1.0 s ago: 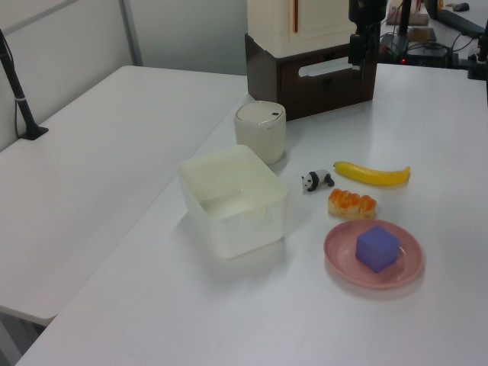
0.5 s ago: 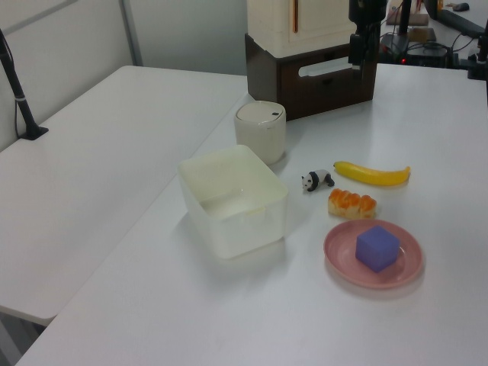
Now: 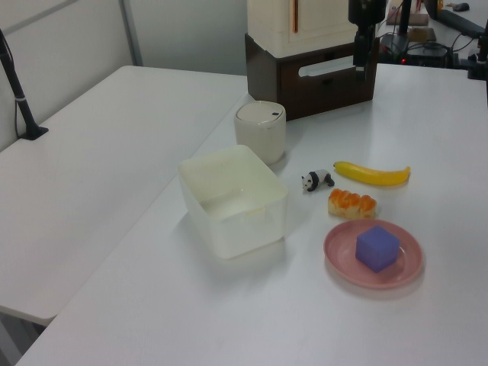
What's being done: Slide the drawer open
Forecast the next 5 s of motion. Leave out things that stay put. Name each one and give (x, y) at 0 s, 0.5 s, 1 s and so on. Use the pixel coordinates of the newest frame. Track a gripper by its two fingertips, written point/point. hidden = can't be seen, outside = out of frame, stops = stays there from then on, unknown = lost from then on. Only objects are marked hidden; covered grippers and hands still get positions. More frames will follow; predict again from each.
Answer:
gripper: (366, 60)/(360, 77) (361, 60)/(367, 76) (358, 62)/(370, 77) (343, 63)/(355, 79) (336, 64)/(349, 82) (332, 56)/(343, 76) (333, 61)/(342, 78) (335, 65)/(342, 78) (336, 70)/(338, 73) stops

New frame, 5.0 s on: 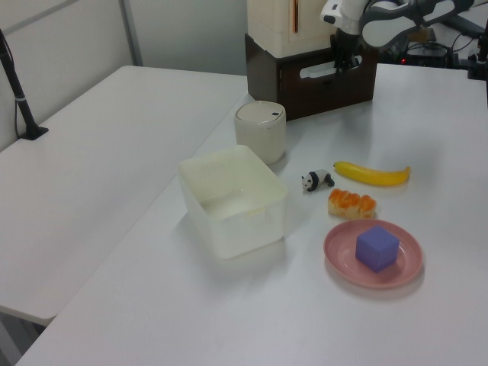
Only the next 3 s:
gripper: (337, 70)/(339, 73) (342, 74)/(344, 77) (347, 79)/(349, 81) (333, 77)/(342, 90) (326, 78)/(337, 99) (333, 79)/(330, 99) (351, 73)/(342, 90)

